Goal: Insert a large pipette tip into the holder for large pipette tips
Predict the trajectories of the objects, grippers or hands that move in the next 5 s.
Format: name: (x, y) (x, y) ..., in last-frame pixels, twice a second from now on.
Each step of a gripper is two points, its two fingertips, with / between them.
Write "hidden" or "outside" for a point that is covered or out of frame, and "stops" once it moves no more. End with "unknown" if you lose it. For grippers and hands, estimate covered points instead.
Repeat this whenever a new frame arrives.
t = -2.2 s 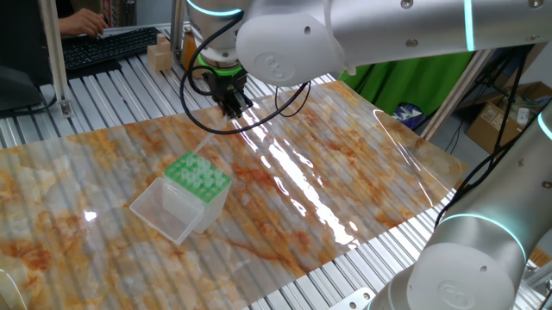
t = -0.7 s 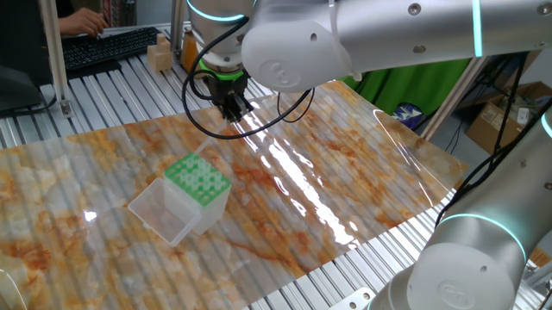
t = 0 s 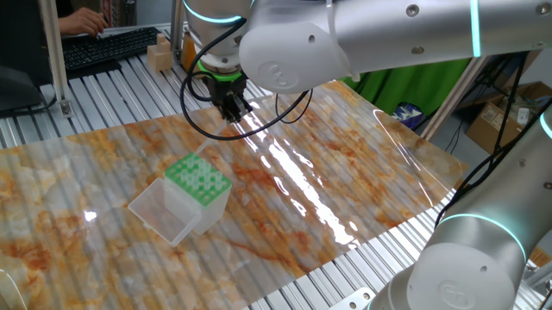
gripper: (226, 118)/(229, 121) (226, 118)/(229, 121) (226, 118)/(229, 121) (226, 118)/(229, 121) (225, 117)/(230, 123) (227, 115)/(232, 121) (228, 114)/(233, 120) (228, 115)/(234, 121) (230, 115)/(236, 121) (235, 117)/(241, 123) (237, 120)/(242, 126)

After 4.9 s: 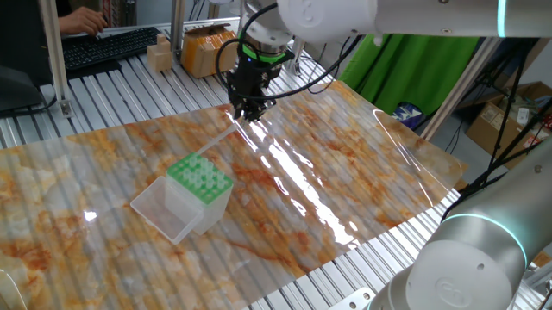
gripper: (237, 120)/(242, 126) (237, 120)/(242, 126) (236, 119)/(241, 125) (234, 118)/(238, 124) (233, 119)/(237, 125) (230, 117)/(238, 128) (228, 118)/(236, 130) (227, 119)/(236, 131) (227, 120)/(233, 130) (229, 123)/(231, 127) (228, 121)/(230, 124)

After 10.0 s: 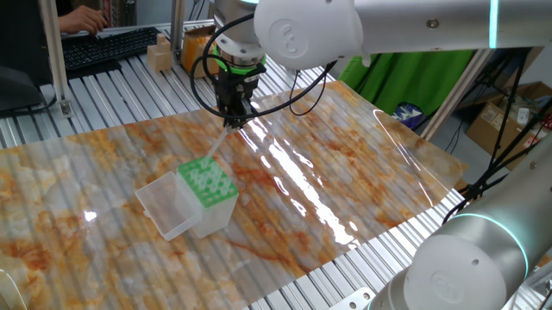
large translucent pipette tip: (215, 147) (215, 147) (212, 148) (209, 150) (208, 151) (207, 152) (205, 158) (200, 171) stops
gripper: (227, 127)/(230, 130) (228, 127)/(230, 130) (227, 127)/(229, 131) (220, 131)/(222, 134) (218, 132)/(220, 135) (215, 133)/(217, 136) (215, 132)/(219, 137) (212, 128)/(221, 140) (215, 131)/(221, 136) (222, 131)/(222, 131) (228, 130)/(228, 130)

